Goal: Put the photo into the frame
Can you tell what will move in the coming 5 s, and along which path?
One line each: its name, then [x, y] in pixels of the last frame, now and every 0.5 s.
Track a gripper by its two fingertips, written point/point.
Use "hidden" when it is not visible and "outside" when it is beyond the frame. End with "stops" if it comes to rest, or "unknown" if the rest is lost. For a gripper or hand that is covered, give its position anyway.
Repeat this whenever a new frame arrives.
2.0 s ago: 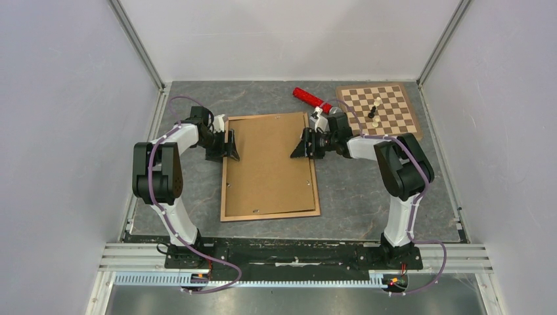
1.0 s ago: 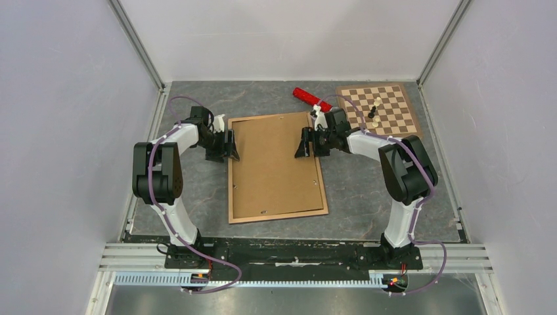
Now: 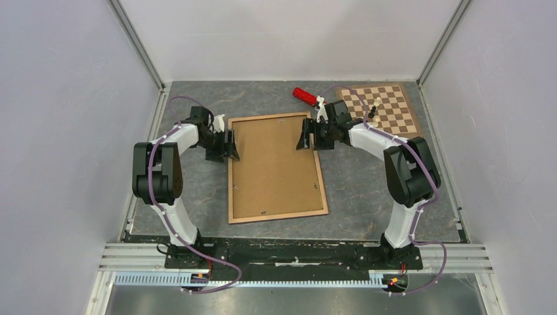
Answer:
robot's left gripper: [224, 161]/[239, 159] [224, 161]/[239, 159] [220, 153]/[236, 152] [207, 149]/[227, 152] [204, 151]/[224, 153] [213, 162]/[231, 163] [213, 162]/[231, 162] [213, 164]/[230, 162] [221, 162]/[231, 160] [225, 161]/[233, 159] [230, 161]/[233, 160]
robot's right gripper: [298, 148]/[314, 148] [298, 143]/[314, 141] [300, 142]/[317, 136] [299, 140]/[317, 127] [276, 156]/[290, 137] [259, 177]/[268, 155] [248, 184]/[255, 163] [244, 183]/[252, 163] [241, 181]/[250, 161] stops

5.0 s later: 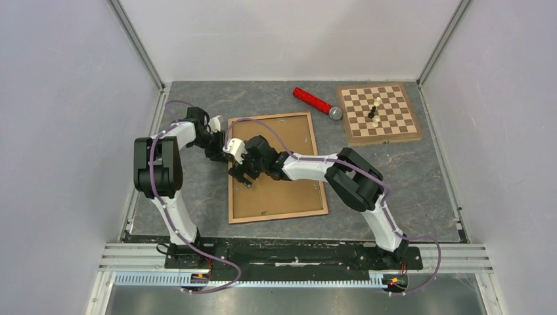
robot's right gripper: [239, 179]/[247, 161] [236, 182]/[244, 164] [235, 184]/[242, 166] [234, 186]/[240, 168] [235, 187]/[240, 168] [247, 174]/[255, 154] [303, 190]/[310, 171] [315, 188]/[326, 170] [314, 187]/[326, 171] stops

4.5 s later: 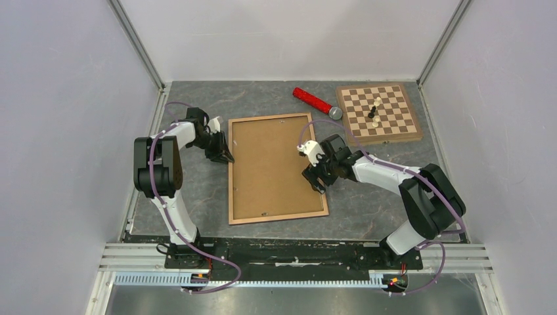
robot's right gripper: [314, 188]/[325, 173] [316, 185]/[323, 174] [318, 184]/[323, 175] [317, 185]/[322, 175] [317, 182]/[320, 173] [310, 177]/[315, 163] [306, 144]/[318, 133] [304, 140]/[317, 133] [304, 140]/[315, 135] [307, 139]/[315, 135] [309, 138]/[315, 134]

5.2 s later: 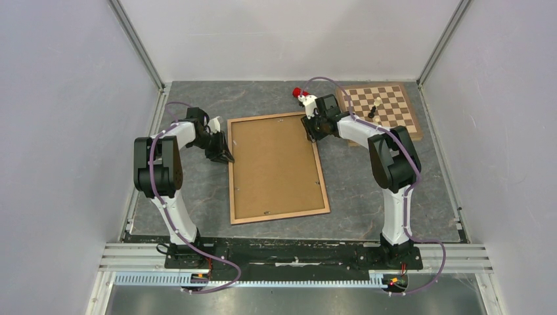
robot's left gripper: [231, 162]/[234, 161] [231, 162]/[233, 161] [230, 162]/[233, 160] [230, 161]/[233, 160] [228, 161]/[235, 159] [222, 153]/[235, 148] [222, 146]/[234, 141] [221, 146]/[234, 140] [222, 147]/[234, 140] [220, 142]/[232, 136] [224, 139]/[237, 136]
robot's right gripper: [310, 137]/[315, 134] [309, 136]/[314, 133] [303, 131]/[314, 124] [299, 127]/[310, 119] [290, 133]/[299, 125] [303, 130]/[312, 124] [311, 137]/[319, 133] [311, 142]/[316, 140] stops

